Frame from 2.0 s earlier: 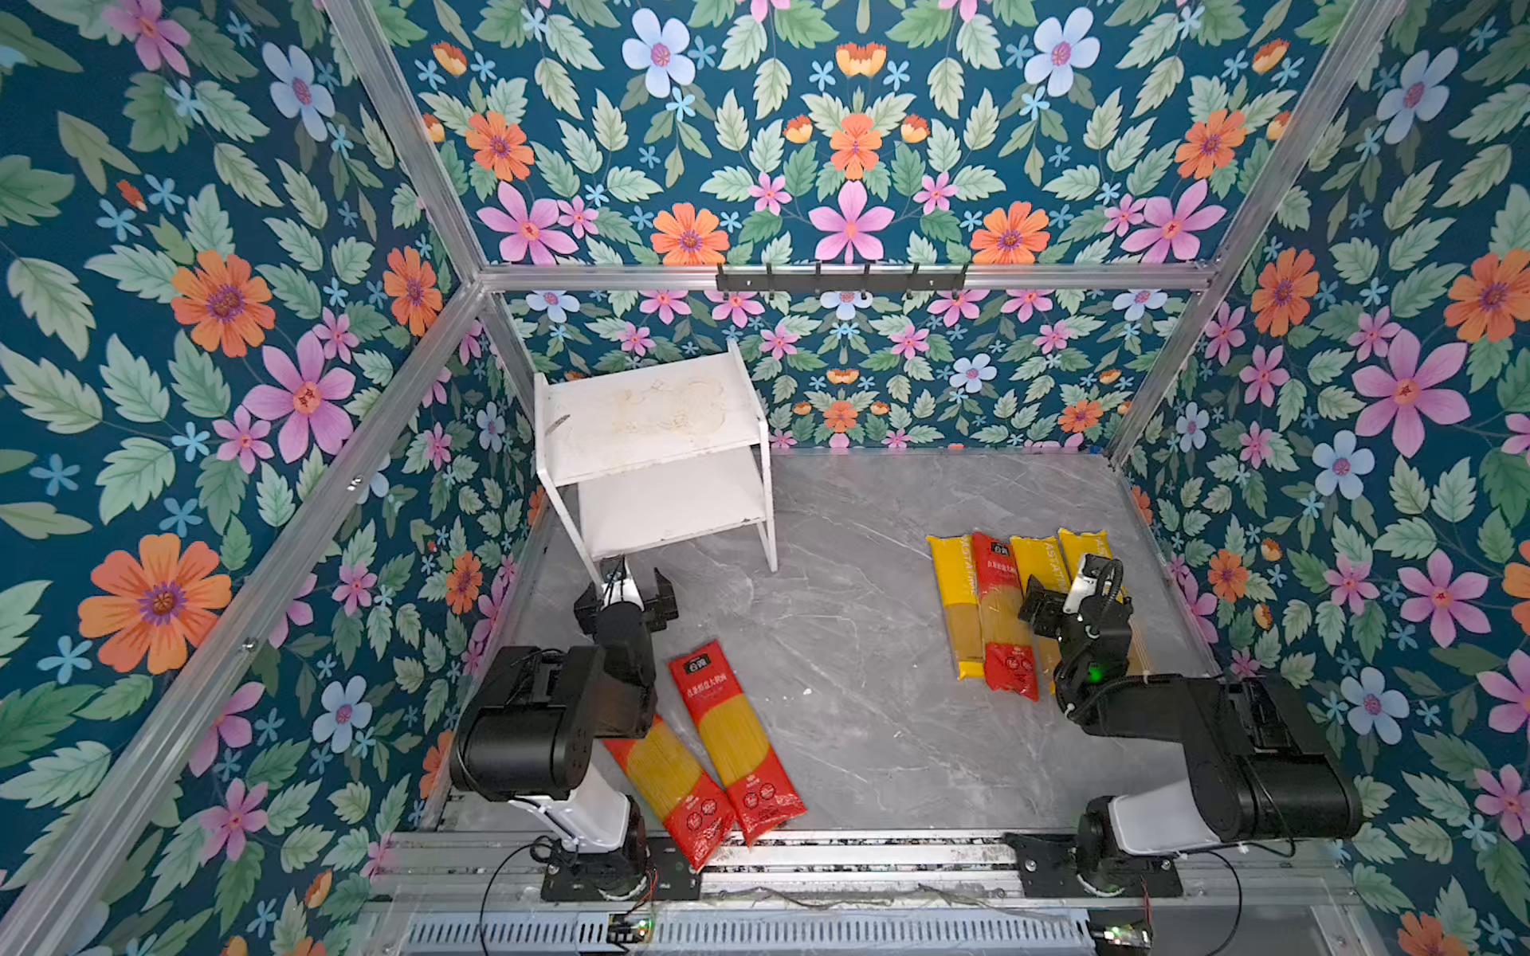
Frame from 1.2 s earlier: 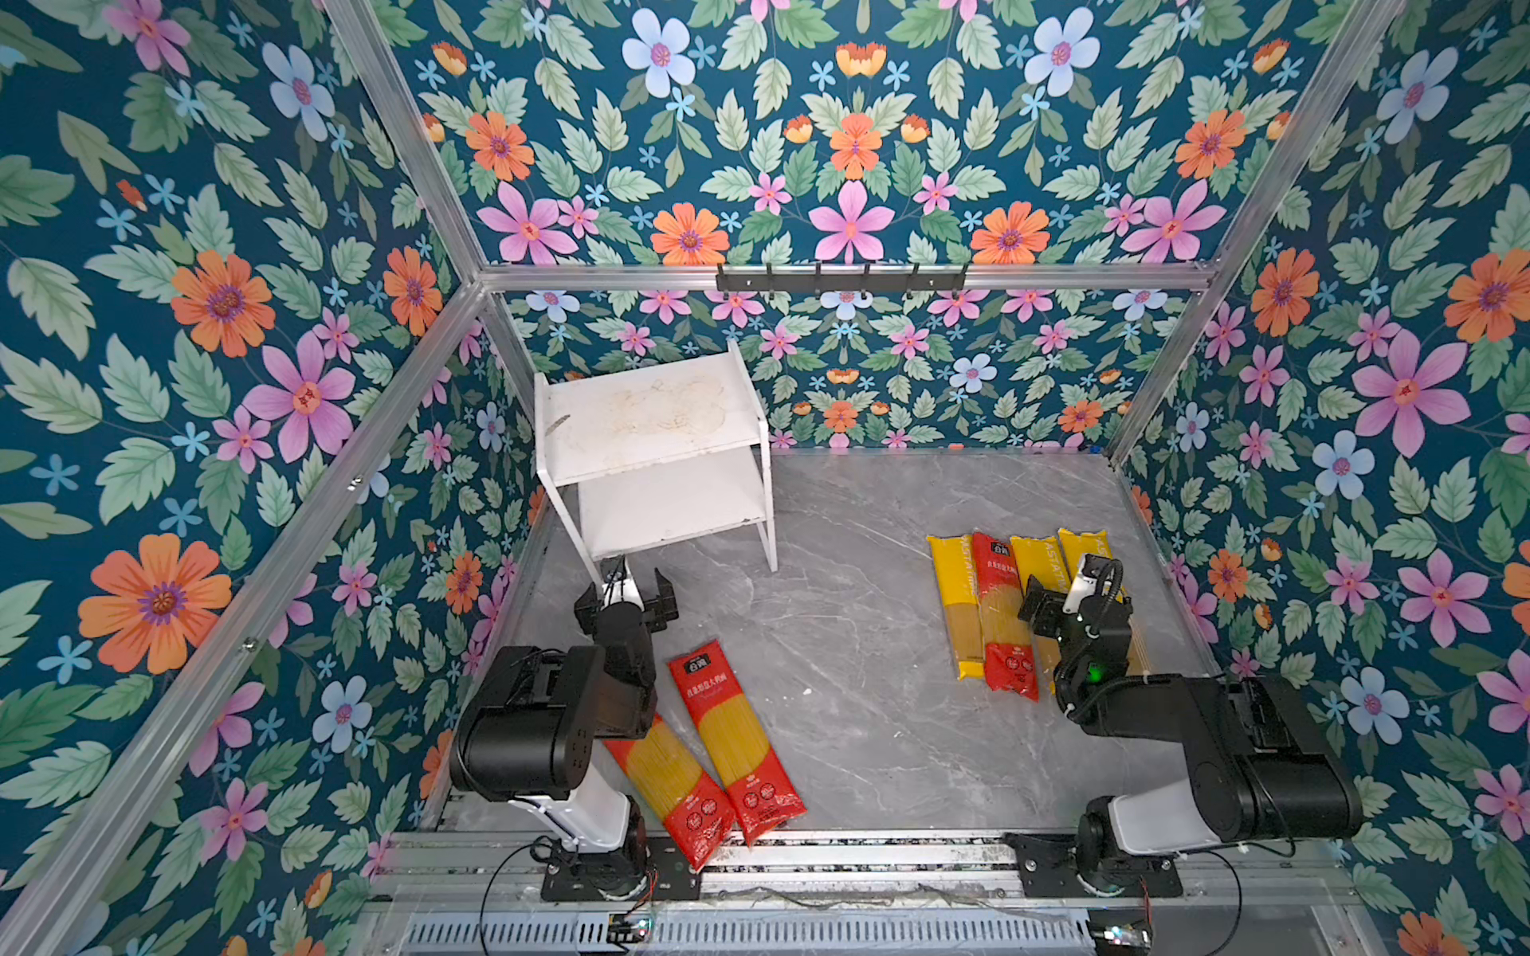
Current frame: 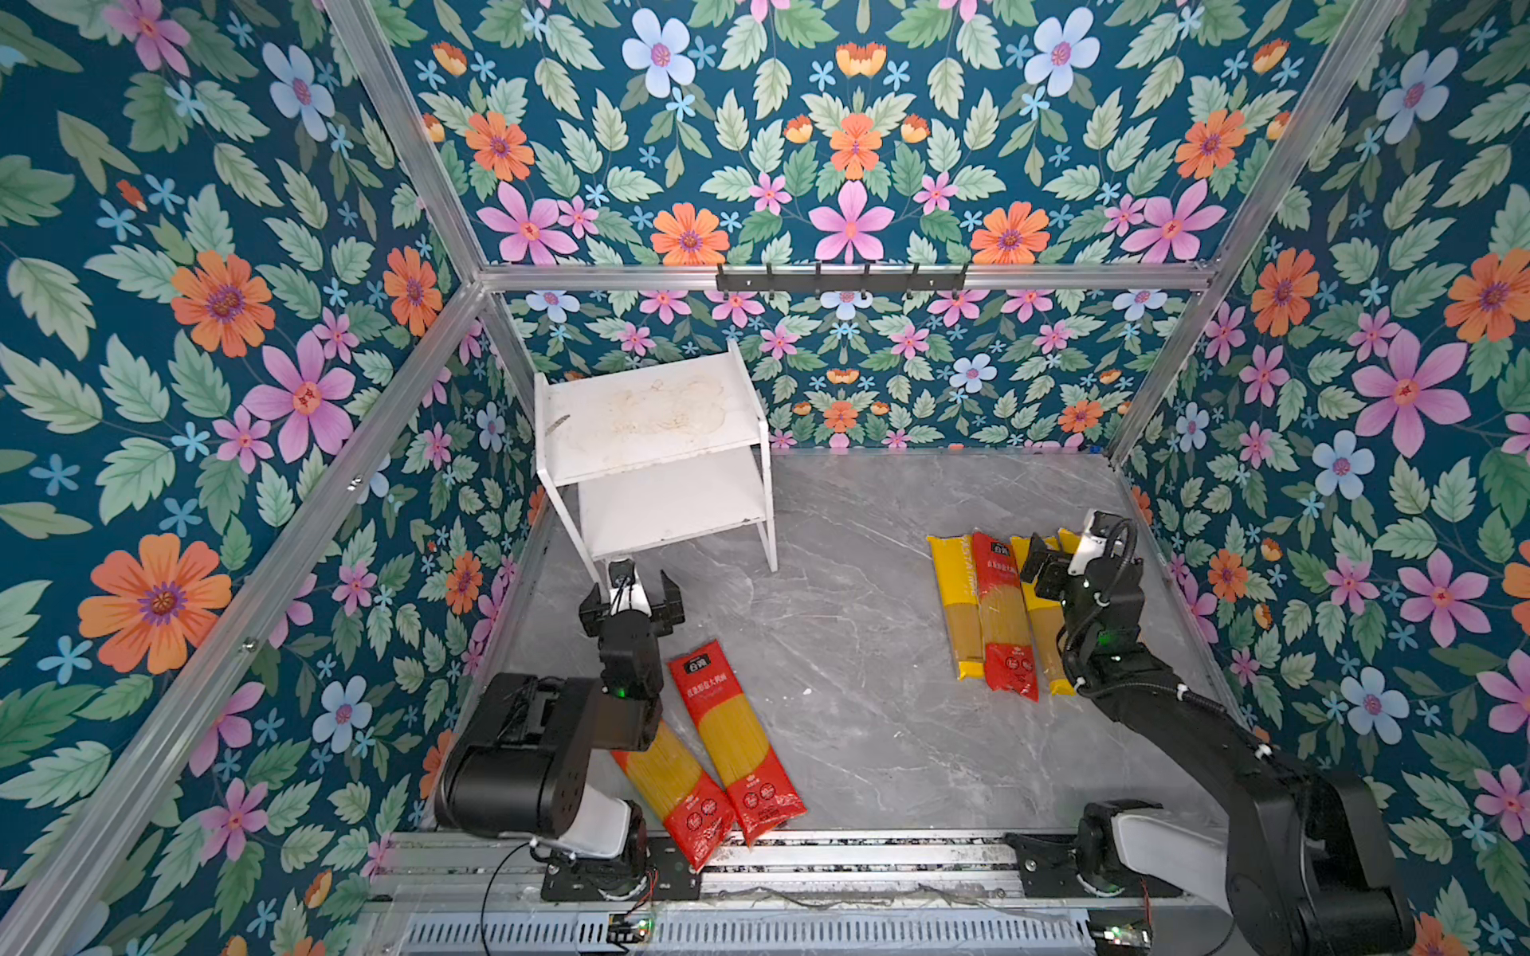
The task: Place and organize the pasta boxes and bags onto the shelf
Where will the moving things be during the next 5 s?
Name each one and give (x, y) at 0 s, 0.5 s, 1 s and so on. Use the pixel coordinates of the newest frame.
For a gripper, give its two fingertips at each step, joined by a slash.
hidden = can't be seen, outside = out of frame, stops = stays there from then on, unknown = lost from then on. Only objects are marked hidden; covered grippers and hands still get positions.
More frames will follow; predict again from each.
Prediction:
red spaghetti bag: (734, 739) (734, 739) (734, 739) (734, 739) (738, 725) (781, 698) (810, 693) (810, 693) (808, 690) (821, 676) (827, 627)
robot's left gripper: (597, 584)/(657, 572) (588, 577)/(649, 545) (641, 657)/(681, 633) (670, 699)/(699, 680) (695, 695)/(714, 681) (709, 644)/(734, 628) (731, 668)/(758, 654) (744, 678)/(767, 666) (759, 654)/(782, 645) (752, 632)/(784, 630) (776, 639)/(801, 643)
robot's right gripper: (1034, 537)/(1096, 550) (971, 581)/(1010, 601) (836, 691)/(871, 692) (757, 708)/(778, 710) (740, 715)/(751, 717) (794, 673)/(796, 674) (839, 664)/(857, 671) (832, 664)/(854, 675) (806, 663)/(809, 665) (820, 649)/(822, 649) (831, 614)/(831, 613)

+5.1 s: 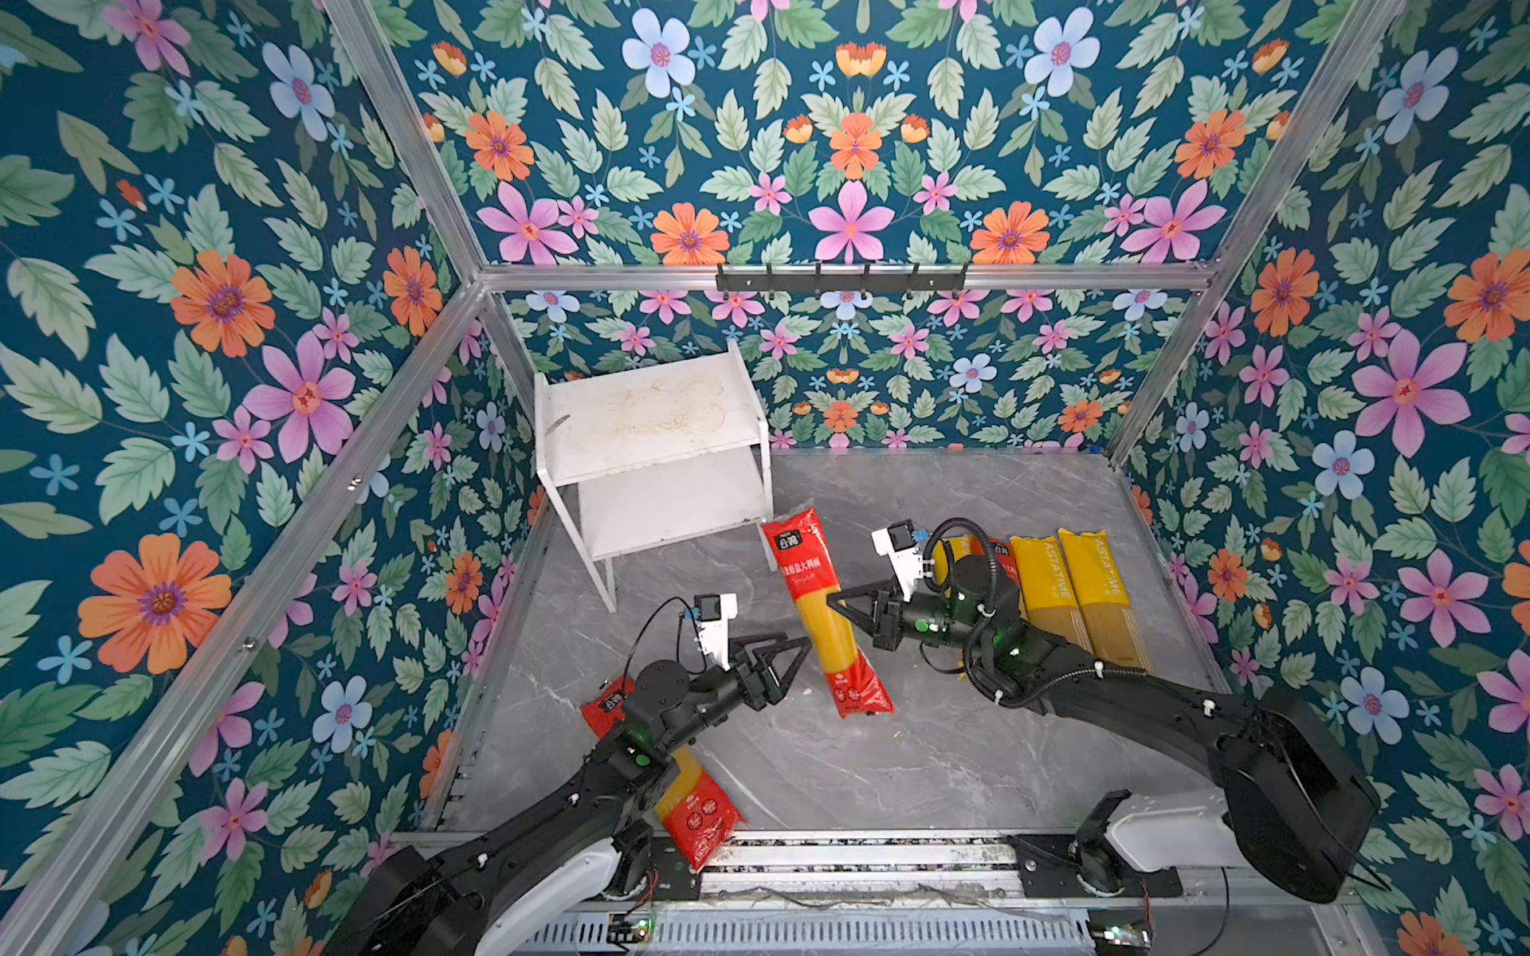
red spaghetti bag: (827, 612) (808, 583) (803, 586) (791, 576) (743, 545) (721, 522) (689, 481) (669, 436) (646, 421) stops
robot's left gripper: (786, 635)/(809, 642) (816, 613)/(829, 636) (828, 611)/(832, 623) (810, 597)/(815, 602) (768, 565)/(772, 563) (750, 550)/(755, 547) (678, 526)/(696, 510) (593, 541)/(625, 505) (599, 559)/(624, 515) (630, 516)/(636, 479) (663, 485)/(667, 469)
robot's right gripper: (828, 597)/(828, 597) (817, 575)/(817, 575) (814, 575)/(814, 575) (843, 563)/(845, 554) (798, 622)/(812, 615) (767, 603)/(769, 603) (720, 541)/(722, 542) (672, 481)/(674, 484) (647, 458)/(654, 471) (691, 496)/(701, 515) (742, 552)/(754, 567)

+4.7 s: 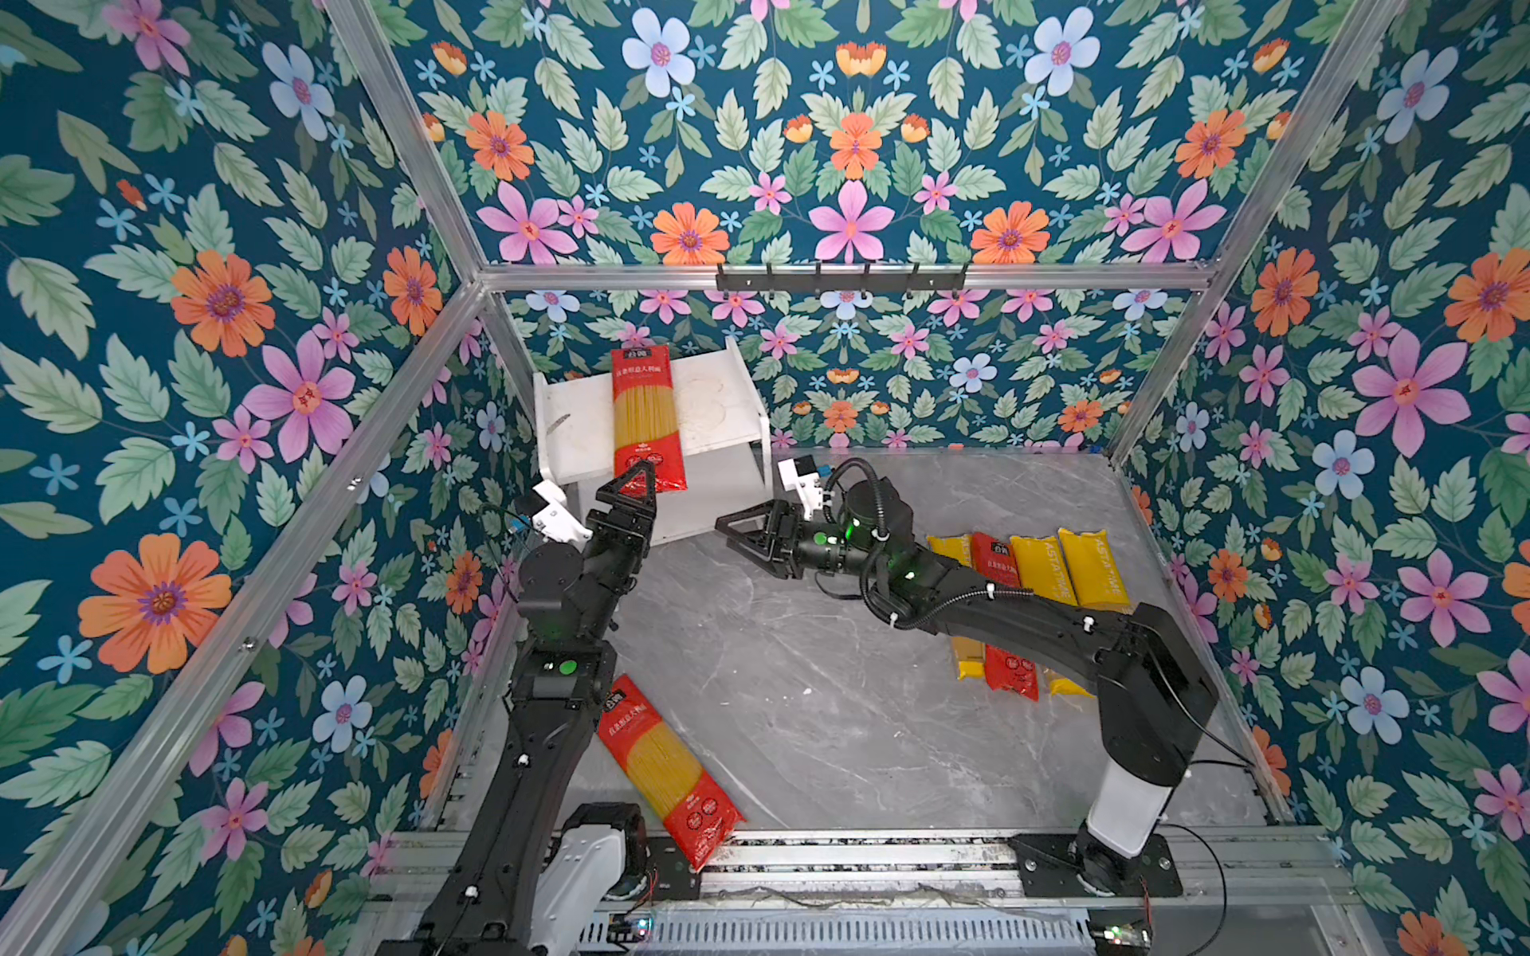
red spaghetti bag: (648, 421) (638, 423) (632, 428) (629, 430) (622, 436) (600, 437) (581, 438) stops
red spaghetti bag: (662, 770) (662, 770) (662, 770) (662, 770) (662, 770) (662, 770) (662, 770) (662, 770) (663, 769) (689, 749) (776, 690)
robot's left gripper: (645, 495)/(650, 464) (649, 487)/(651, 477) (631, 496)/(633, 485) (630, 487)/(635, 464) (623, 485)/(623, 483) (587, 496)/(587, 493) (592, 488)/(592, 483) (594, 523)/(605, 491) (616, 570)/(642, 540) (662, 572)/(693, 549) (760, 614)/(799, 607)
robot's right gripper: (719, 522)/(729, 538) (742, 557)/(754, 572) (738, 560)/(749, 575) (737, 566)/(748, 581) (736, 570)/(747, 585) (733, 572)/(744, 587) (732, 578)/(744, 593) (720, 670)/(741, 675) (687, 771)/(711, 761) (701, 765)/(705, 764) (818, 692)/(819, 693)

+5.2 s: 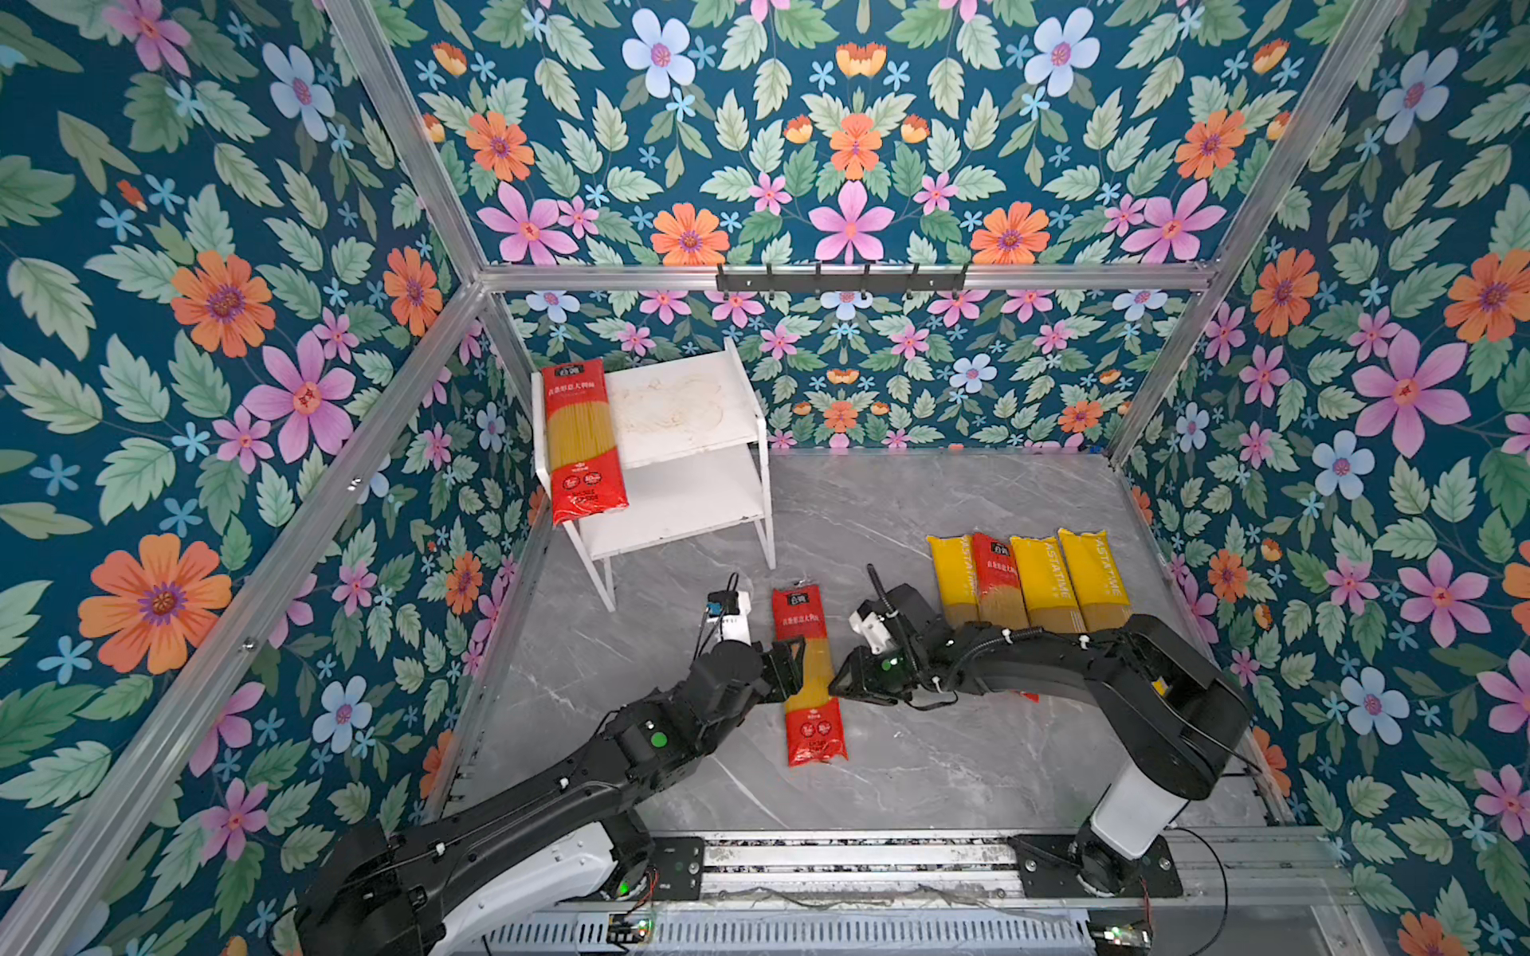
red spaghetti bag: (806, 674) (806, 674) (805, 674) (806, 673) (814, 672) (823, 634) (823, 564) (798, 554) (789, 552) (765, 531) (758, 526)
robot's left gripper: (765, 648)/(805, 643) (743, 678)/(780, 666) (731, 694)/(763, 677) (765, 678)/(792, 664) (767, 657)/(797, 644) (767, 644)/(802, 645) (788, 609)/(821, 627) (804, 585)/(824, 612) (809, 592)/(815, 599) (787, 564)/(792, 567) (782, 556)/(786, 555)
robot's right gripper: (831, 689)/(846, 693) (833, 648)/(856, 659) (811, 646)/(833, 659) (805, 649)/(818, 657) (821, 657)/(822, 658) (830, 627)/(831, 627) (832, 560)/(832, 559) (811, 550)/(811, 549) (815, 539)/(813, 536) (833, 576)/(833, 574) (811, 595)/(810, 593)

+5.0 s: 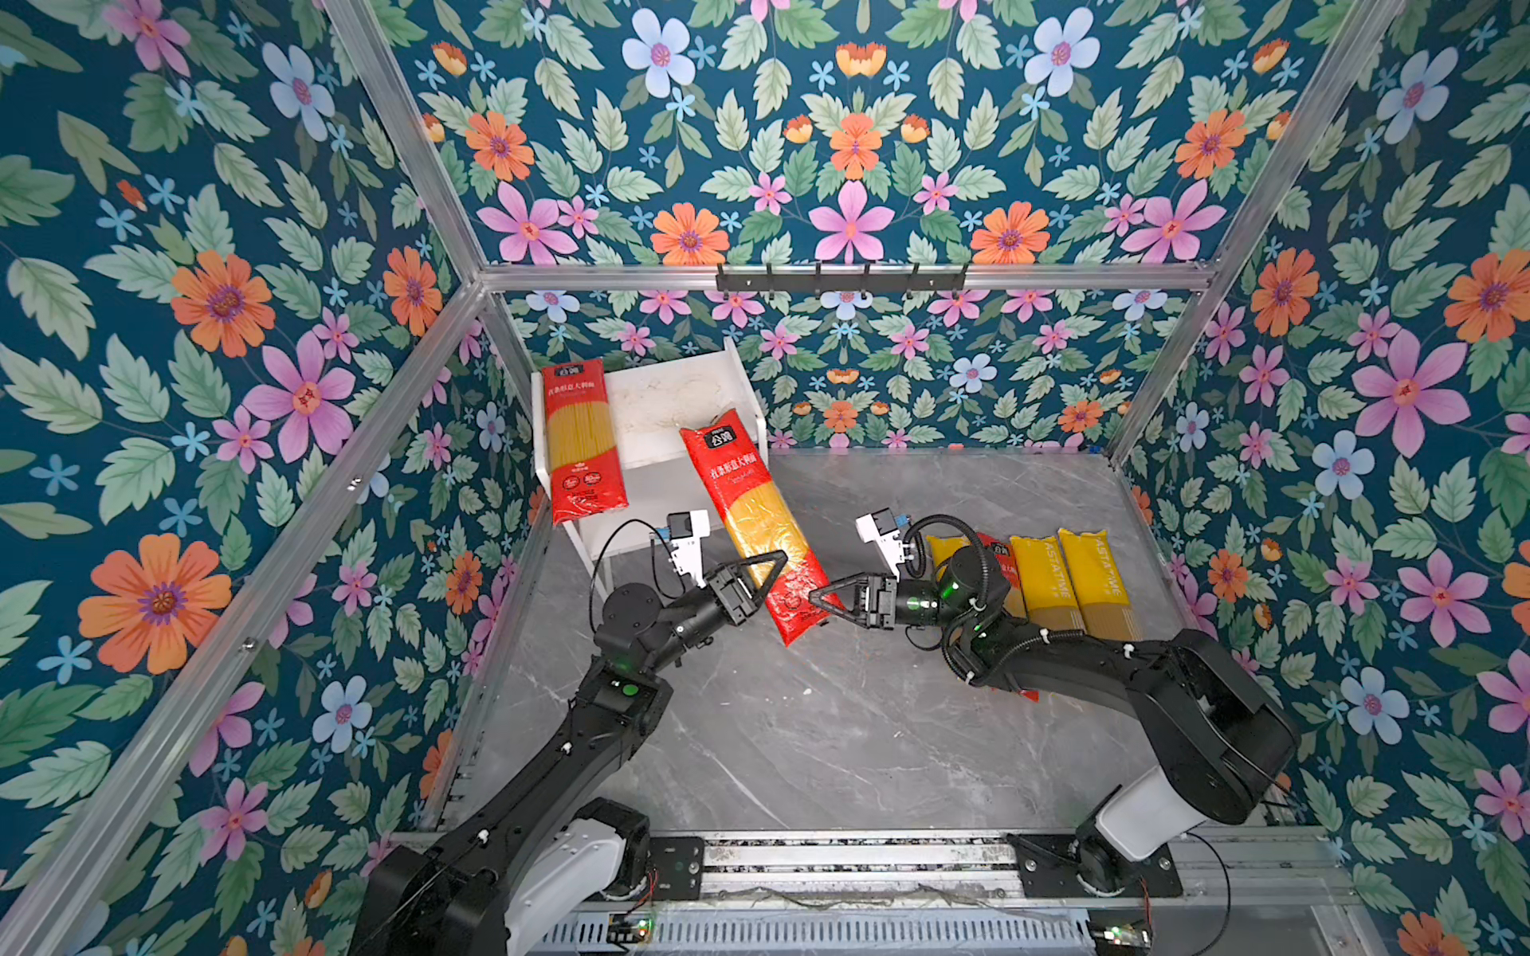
red spaghetti bag: (758, 526) (741, 505) (715, 450) (659, 430) stops
red spaghetti bag: (1002, 614) (1002, 614) (1002, 614) (1002, 614) (1002, 614) (1002, 614) (1002, 614) (1002, 614) (1002, 614) (1002, 612) (931, 628)
robot's left gripper: (782, 556)/(786, 555) (764, 544)/(773, 544) (740, 576)/(756, 586) (738, 616)/(757, 620) (744, 616)/(765, 619) (751, 616)/(772, 620) (786, 635)/(816, 644) (861, 647)/(897, 663) (887, 651)/(921, 667) (884, 651)/(919, 667) (844, 632)/(883, 646)
robot's right gripper: (811, 595)/(810, 593) (795, 574)/(794, 574) (753, 494)/(754, 496) (679, 465)/(681, 469) (658, 463)/(661, 467) (655, 460)/(668, 477) (763, 519)/(778, 530) (965, 597)/(996, 614) (987, 608)/(1031, 627) (985, 613)/(1012, 625) (949, 627)/(969, 629)

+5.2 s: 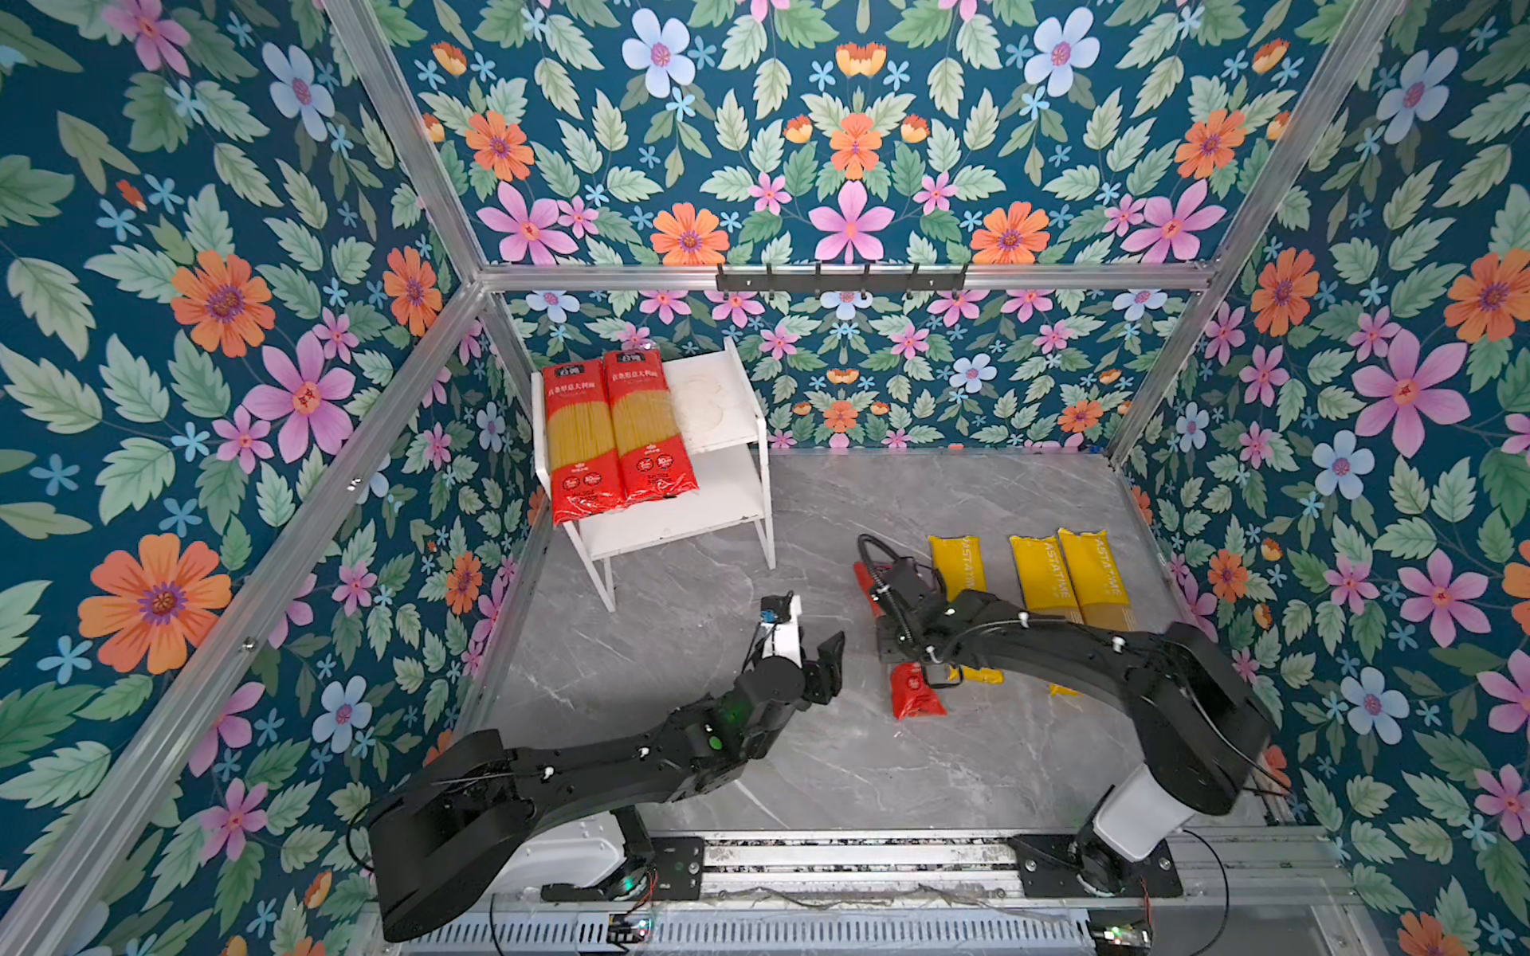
red spaghetti bag: (899, 636) (875, 645) (875, 645) (870, 649) (849, 662) (849, 662) (856, 644) (870, 615) (870, 597) (848, 576) (837, 576)
robot's left gripper: (804, 632)/(843, 637) (794, 649)/(831, 650) (820, 659)/(855, 658) (826, 646)/(857, 640) (816, 655)/(843, 649) (828, 657)/(847, 653) (811, 630)/(839, 633) (796, 617)/(826, 632) (827, 625)/(855, 645) (847, 612)/(867, 639) (851, 614)/(861, 627)
robot's right gripper: (886, 640)/(908, 639) (867, 635)/(894, 639) (891, 618)/(919, 630) (870, 639)/(888, 648) (865, 640)/(886, 654) (856, 641)/(862, 645) (863, 630)/(866, 632) (872, 592)/(874, 591) (882, 582)/(884, 580) (862, 565)/(862, 562) (855, 558)/(853, 551)

